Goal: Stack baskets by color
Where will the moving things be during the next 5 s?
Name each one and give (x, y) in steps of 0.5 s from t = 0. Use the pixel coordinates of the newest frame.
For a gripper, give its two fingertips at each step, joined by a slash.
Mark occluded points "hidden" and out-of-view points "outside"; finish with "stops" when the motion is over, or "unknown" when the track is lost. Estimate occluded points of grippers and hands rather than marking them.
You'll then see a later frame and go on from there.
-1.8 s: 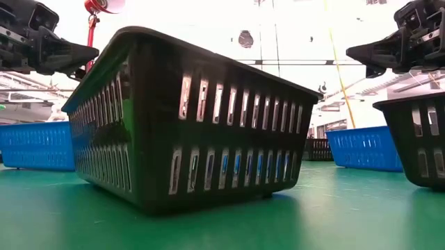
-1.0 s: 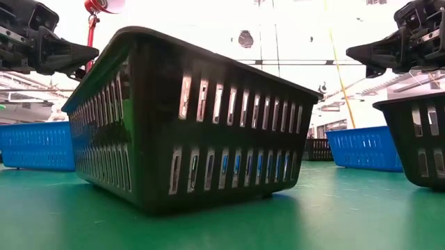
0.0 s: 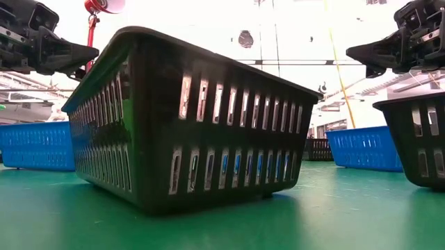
robot's left gripper: (97, 52)/(96, 52) (97, 52)/(96, 52) (97, 52)/(96, 52) (97, 52)/(96, 52) (97, 52)/(96, 52) (97, 52)/(96, 51) (97, 52)/(96, 51) (97, 36)/(97, 35) outside outside outside
robot's right gripper: (349, 52)/(349, 52) (349, 53)/(349, 53) (348, 52)/(348, 52) (344, 17)/(344, 17) outside outside outside outside stops

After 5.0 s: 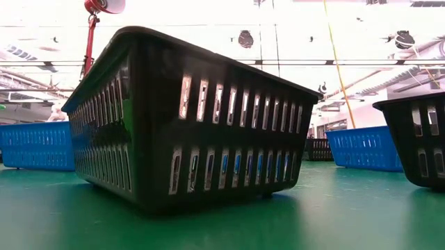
blue slotted plastic basket: (374, 148) (374, 148) (374, 148) (374, 148) (374, 148) (374, 148) (374, 148) (376, 148) (372, 144) (349, 121) (317, 78)
robot's right gripper: outside outside outside outside (374, 34)/(376, 35) (388, 73)/(397, 75) (420, 122)/(430, 124) (405, 138)/(411, 138) (404, 138)/(405, 138) (377, 99)/(378, 99) (349, 60)/(349, 60)

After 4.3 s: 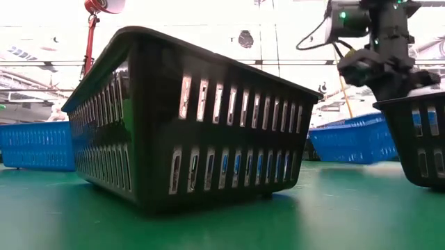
blue slotted plastic basket: (362, 138) (329, 95) (297, 52) (264, 28) (239, 41) (236, 67) (238, 102) (240, 113) (241, 123) (241, 132) (241, 138)
robot's right gripper: (387, 117)/(388, 117) (361, 74)/(362, 74) (326, 41)/(327, 41) (294, 31)/(294, 31) (270, 44)/(270, 44) (270, 62)/(271, 62) (272, 94)/(272, 94) (279, 106)/(279, 107) (276, 109)/(277, 109) (274, 108)/(277, 109) (274, 108)/(281, 113)

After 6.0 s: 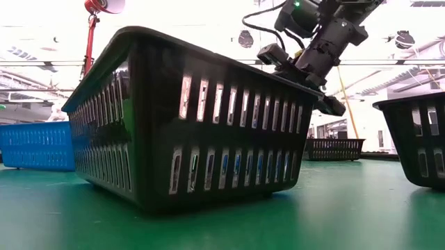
blue slotted plastic basket: (46, 146) (46, 146) (46, 146) (46, 146) (46, 146) (54, 133) (71, 105) (105, 46) (151, 3) (181, 0) (206, 5)
robot's left gripper: outside (86, 16)/(87, 15) (37, 86)/(48, 81) (12, 124)/(31, 121) (19, 146)/(32, 144) (33, 144)/(34, 144) (58, 113)/(58, 113) (84, 65)/(84, 65) (118, 5)/(118, 5) outside (173, 4)/(174, 4)
robot's right gripper: (268, 116)/(281, 126) (276, 80)/(287, 93) (290, 58)/(299, 74) (293, 54)/(303, 71) (293, 55)/(302, 71) (292, 56)/(301, 72) (292, 56)/(301, 72) (293, 56)/(301, 73) (313, 58)/(317, 73) (324, 45)/(326, 60) (338, 41)/(338, 55)

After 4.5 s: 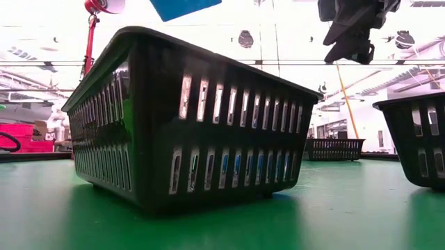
blue slotted plastic basket: (181, 0) (206, 5) (223, 21) (237, 51) (236, 78) (235, 104) (235, 114) (237, 124) (239, 137) stops
robot's left gripper: outside (173, 4)/(174, 4) (190, 32)/(190, 31) (202, 58)/(202, 58) (203, 80)/(203, 80) (204, 103)/(204, 103) (202, 110)/(203, 109) (198, 110)/(208, 108) (193, 117)/(200, 115) (206, 83)/(210, 81) (186, 47)/(189, 45)
robot's right gripper: (324, 45)/(326, 60) (338, 41)/(338, 55) (347, 41)/(346, 54) (353, 43)/(352, 56) (357, 44)/(355, 56) (358, 43)/(356, 55) (358, 43)/(355, 55) (358, 43)/(356, 55) (357, 42)/(357, 55) (379, 18)/(382, 38) outside

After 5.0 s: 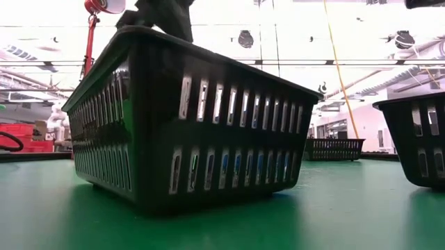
black slotted plastic basket: (432, 140) (432, 140) (432, 140) (432, 140) (432, 140) (434, 99) (407, 24) (380, 3) (344, 0) (319, 4) (299, 15)
robot's left gripper: (186, 47)/(189, 45) (158, 26)/(161, 22) (152, 17)/(155, 13) (158, 13)/(161, 8) (158, 13)/(161, 9) (158, 13)/(161, 9) (153, 8)/(156, 4) (149, 26)/(151, 23) (163, 38)/(165, 35) (170, 44)/(172, 41) (173, 51)/(175, 49)
robot's right gripper: outside outside outside outside outside outside (438, 56)/(438, 56) (405, 17)/(405, 17) (368, 16)/(368, 16) (342, 20)/(342, 20) (313, 37)/(314, 37)

